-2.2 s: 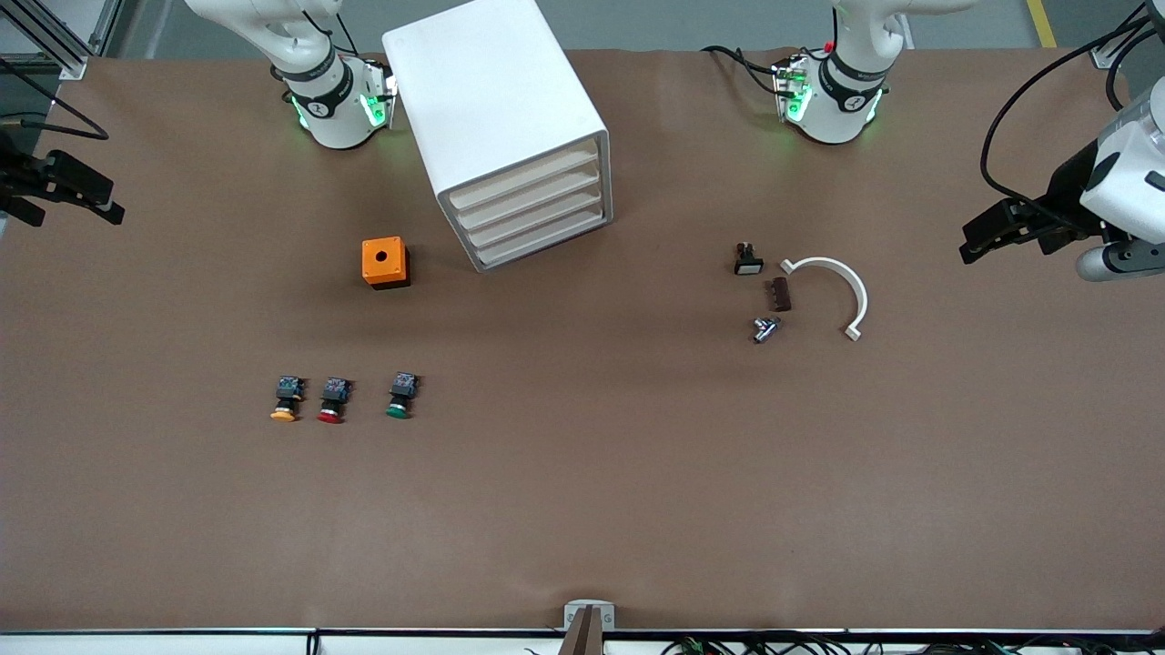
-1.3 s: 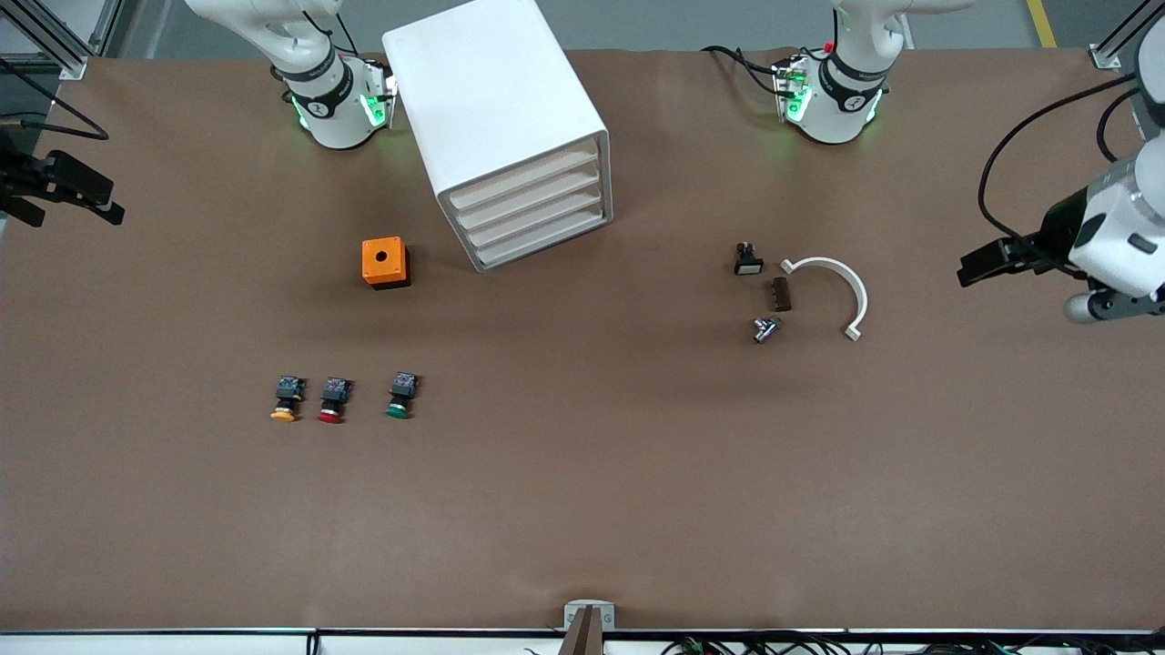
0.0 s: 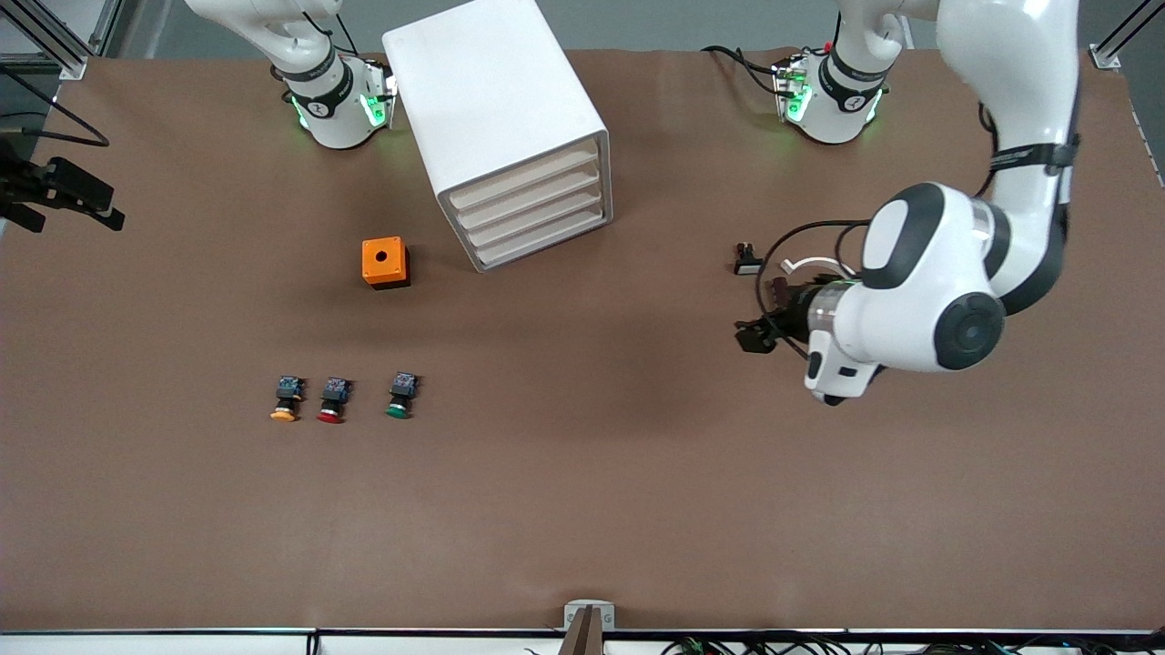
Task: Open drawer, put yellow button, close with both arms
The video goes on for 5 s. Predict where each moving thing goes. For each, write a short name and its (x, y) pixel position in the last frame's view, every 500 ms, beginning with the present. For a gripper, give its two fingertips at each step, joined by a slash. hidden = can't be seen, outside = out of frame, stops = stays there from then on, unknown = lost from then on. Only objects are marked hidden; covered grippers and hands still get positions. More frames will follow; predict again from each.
white top drawer: (493, 104) (493, 104) (493, 104) (493, 104) (493, 104) (493, 104) (493, 104) (503, 126) (517, 155) (529, 182) (535, 196)
robot's left gripper: (743, 328)/(789, 295) (653, 316)/(674, 263) (611, 266)/(614, 221) (584, 238)/(583, 204) (563, 200)/(562, 178) (550, 176)/(549, 155) (545, 159)/(543, 150) (549, 169)/(548, 163) (570, 205)/(569, 200) (590, 231)/(589, 227) (603, 247)/(602, 240)
robot's right gripper: (45, 226)/(119, 224) (70, 251)/(139, 250) (73, 263)/(140, 264) (73, 267)/(140, 268) (74, 267)/(142, 268) (73, 268)/(141, 269) (75, 280)/(142, 281) (70, 286)/(138, 287) (70, 288)/(138, 288) (88, 310)/(154, 311) (127, 341)/(188, 342)

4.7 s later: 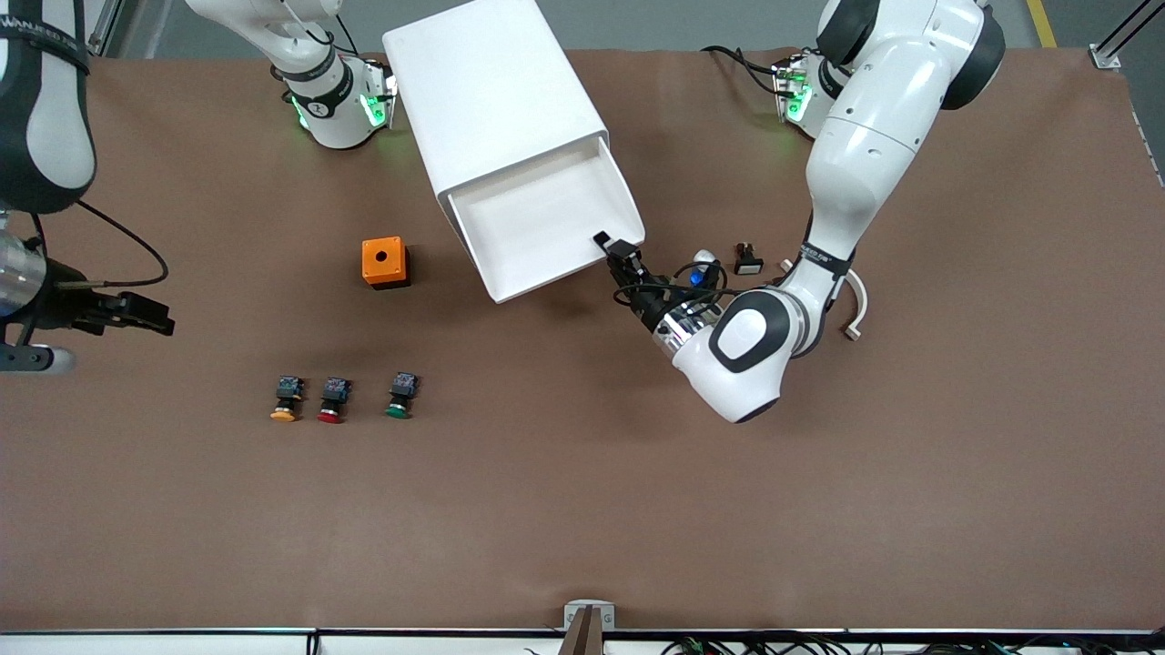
robot's left gripper: (597, 240)/(596, 235) (604, 256)/(605, 240) (614, 299)/(636, 256) (631, 347)/(663, 305) (679, 394)/(717, 353) (695, 402)/(741, 366) stops
robot's right gripper: (104, 328)/(168, 329) (138, 350)/(197, 352) (179, 369)/(234, 371) (215, 382)/(266, 384) (238, 389)/(286, 391) (253, 387)/(300, 390) (264, 386)/(310, 389) (267, 383)/(311, 386) (270, 384)/(314, 387) (279, 386)/(310, 388) (282, 389)/(302, 390)

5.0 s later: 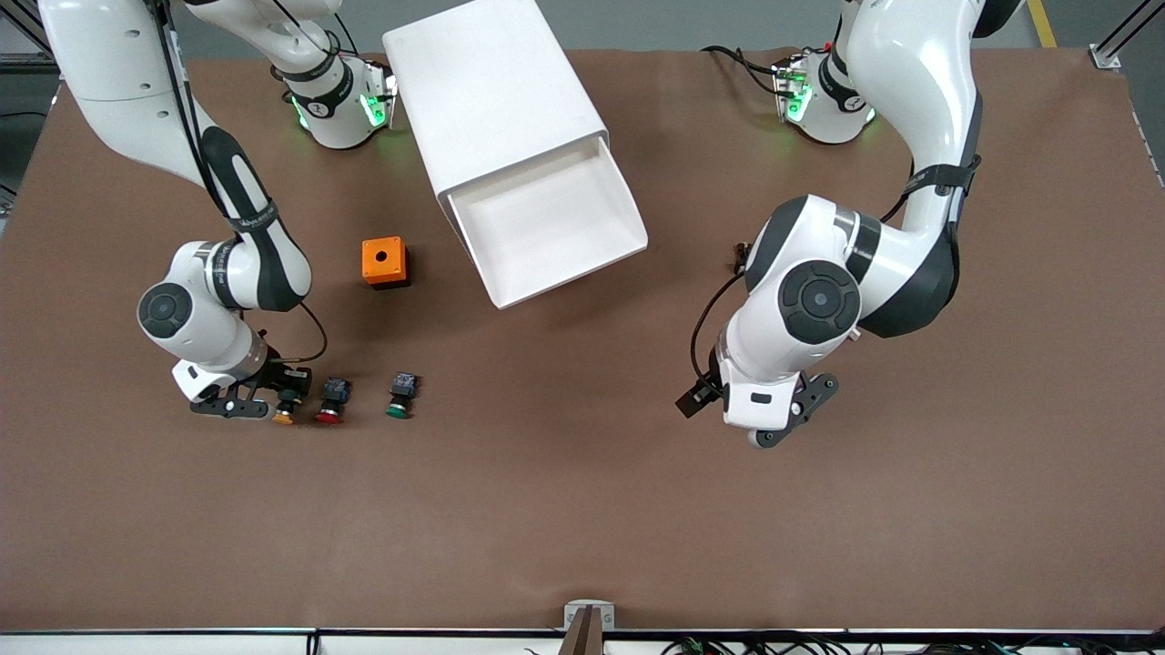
yellow push button: (288, 402) (263, 379) (299, 331) (361, 283) (421, 241) (477, 218) (530, 217) (548, 227) (566, 237) stops
robot's left gripper: (690, 403)/(735, 366) (691, 403)/(735, 366) (691, 403)/(735, 366) (692, 403)/(736, 366) (692, 403)/(736, 366) (692, 403)/(736, 366) (692, 403)/(736, 366) (692, 403)/(736, 366) (692, 403)/(736, 366) (692, 403)/(736, 366) (665, 388)/(711, 354)
robot's right gripper: (282, 389)/(302, 390) (262, 361)/(284, 365) (302, 311)/(323, 319) (359, 264)/(380, 276) (435, 220)/(455, 234) (490, 195)/(508, 211) (541, 199)/(557, 215) (561, 209)/(576, 225) (574, 221)/(589, 238) (556, 209)/(591, 247) (496, 224)/(540, 259)

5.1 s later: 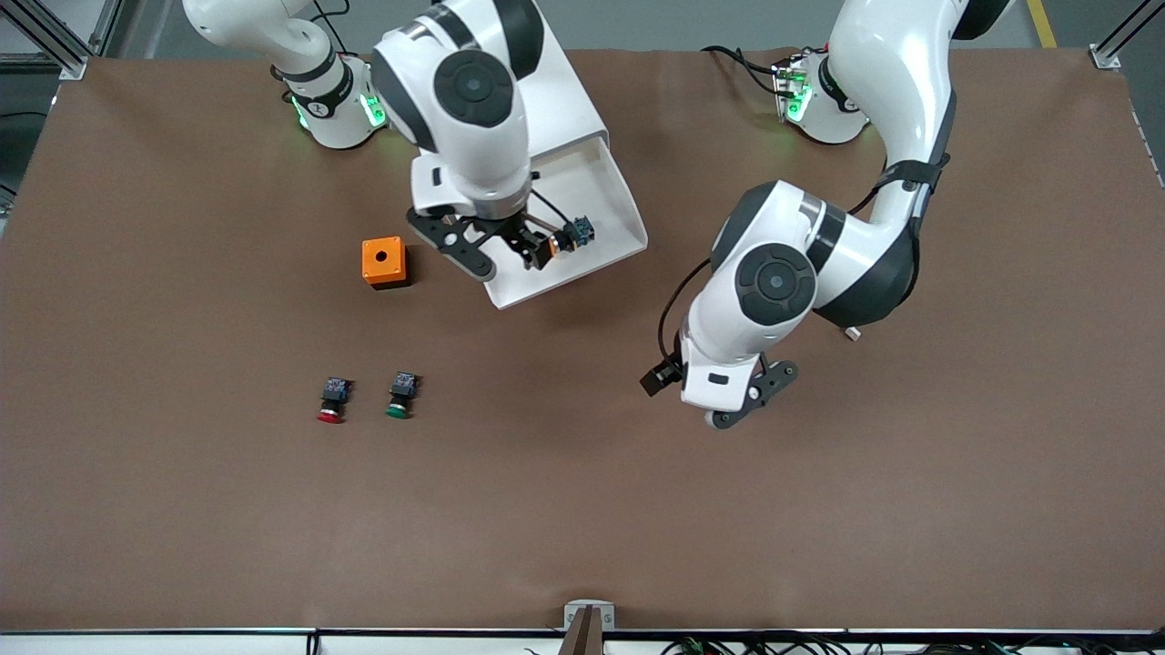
white top drawer: (537, 198) (537, 198) (537, 198) (522, 176) (509, 146) (494, 117) (493, 105) stops
robot's left gripper: (657, 383)/(704, 350) (596, 338)/(645, 311) (554, 302)/(603, 280) (531, 279)/(581, 259) (508, 249)/(556, 227) (497, 227)/(542, 201) (492, 215)/(535, 187) (490, 218)/(533, 190) (537, 256)/(586, 226) (709, 264)/(768, 238) (878, 244)/(944, 226)
robot's right gripper: (483, 227)/(530, 261) (345, 241)/(404, 267) (234, 245)/(299, 262) (168, 254)/(234, 265) (100, 255)/(167, 258) (91, 263)/(159, 266) (86, 268)/(154, 271) (84, 270)/(153, 273) (72, 273)/(143, 276) (62, 261)/(133, 264) (56, 239)/(127, 242)

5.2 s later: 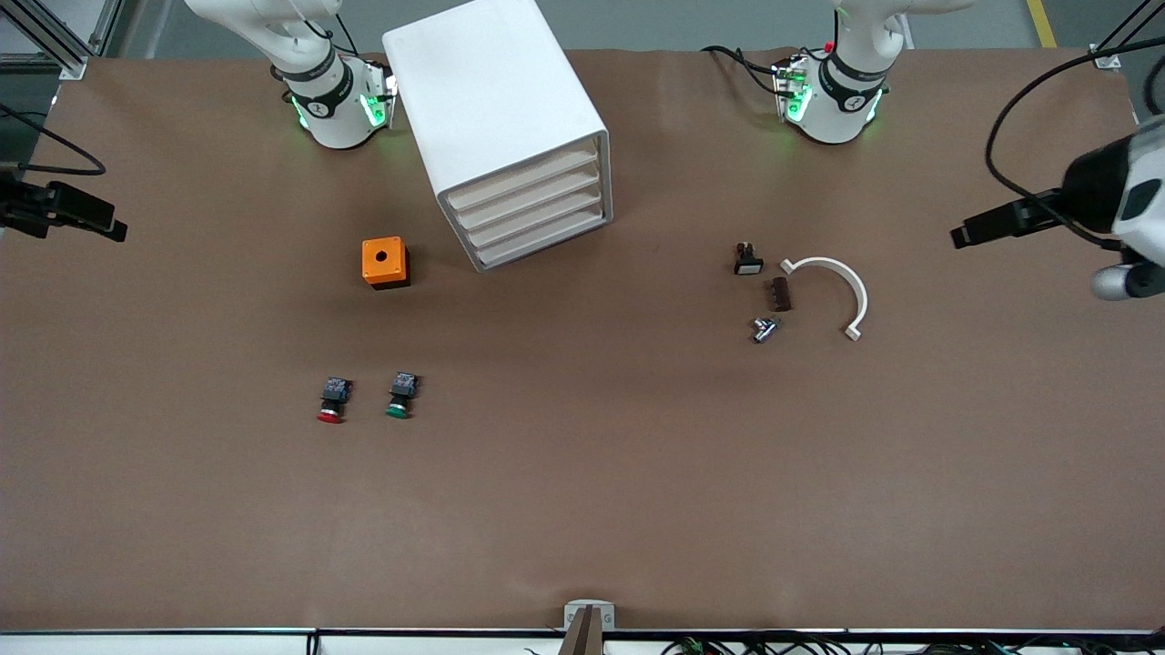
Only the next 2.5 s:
robot's left gripper: (954, 240)/(1019, 223) (969, 245)/(1036, 230) (965, 231)/(1032, 220) (976, 239)/(1045, 229) (988, 260)/(1060, 250) (983, 264)/(1054, 255)

